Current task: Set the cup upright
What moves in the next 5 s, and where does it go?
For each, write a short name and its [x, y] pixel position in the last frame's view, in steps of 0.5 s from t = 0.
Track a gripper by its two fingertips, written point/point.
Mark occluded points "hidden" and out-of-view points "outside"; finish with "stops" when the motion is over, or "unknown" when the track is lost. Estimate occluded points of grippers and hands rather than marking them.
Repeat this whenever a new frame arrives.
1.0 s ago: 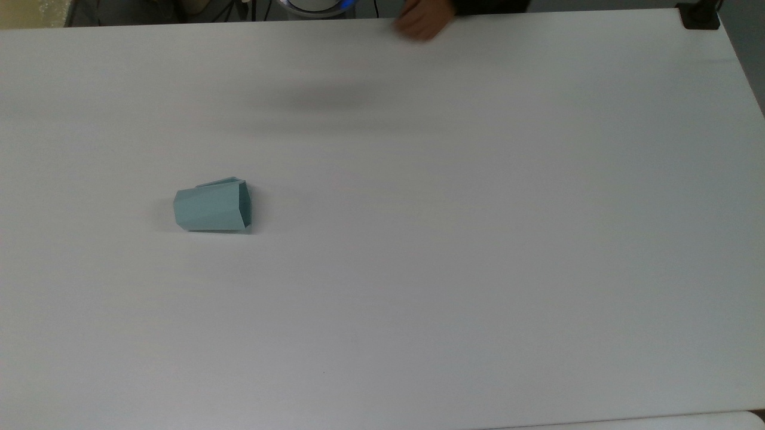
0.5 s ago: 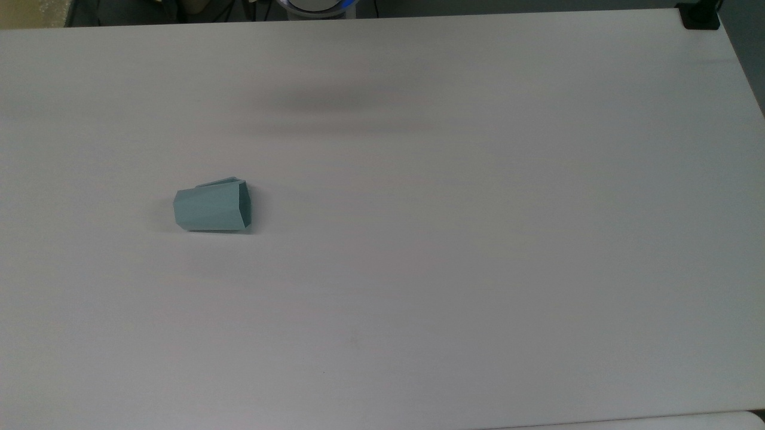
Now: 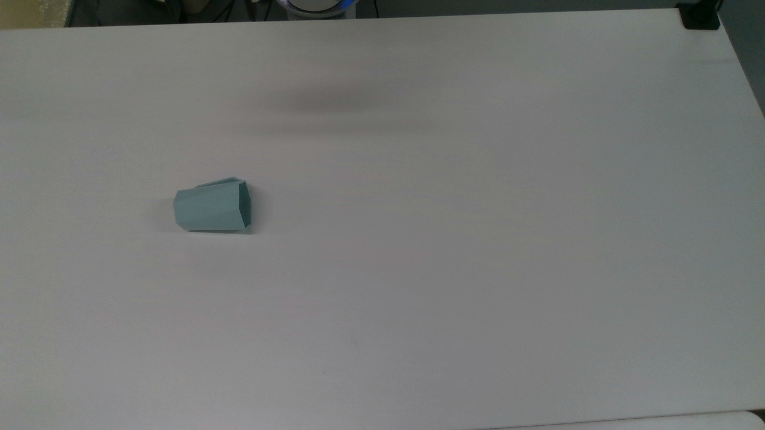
teal hexagonal cup: [213, 205] [213, 205] [213, 205] [213, 205] [213, 205] [213, 205] [213, 205] [211, 209] [205, 211] [211, 207] [240, 186]
black two-finger gripper: [179, 0]/[252, 20] [201, 21]/[273, 52] [231, 92]/[295, 119] [249, 151]/[299, 172] [235, 171]/[279, 193] [213, 181]/[256, 204] [201, 190]/[241, 210] [200, 198]/[219, 208] [196, 201]/[203, 205] [198, 197]/[205, 201] [218, 172]/[226, 175]

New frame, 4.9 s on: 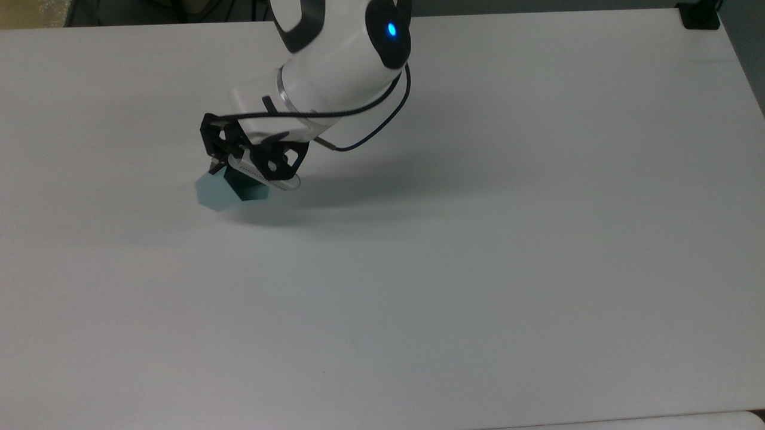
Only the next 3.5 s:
teal hexagonal cup: [231, 186] [303, 171] [332, 154] [341, 165] stops
black two-finger gripper: [210, 172]/[218, 176] [275, 160]/[282, 164] [303, 145]/[311, 149] [314, 157]/[321, 161] [310, 162]/[328, 170] [281, 138]/[328, 154] [229, 71]/[291, 83] [201, 35]/[271, 44]

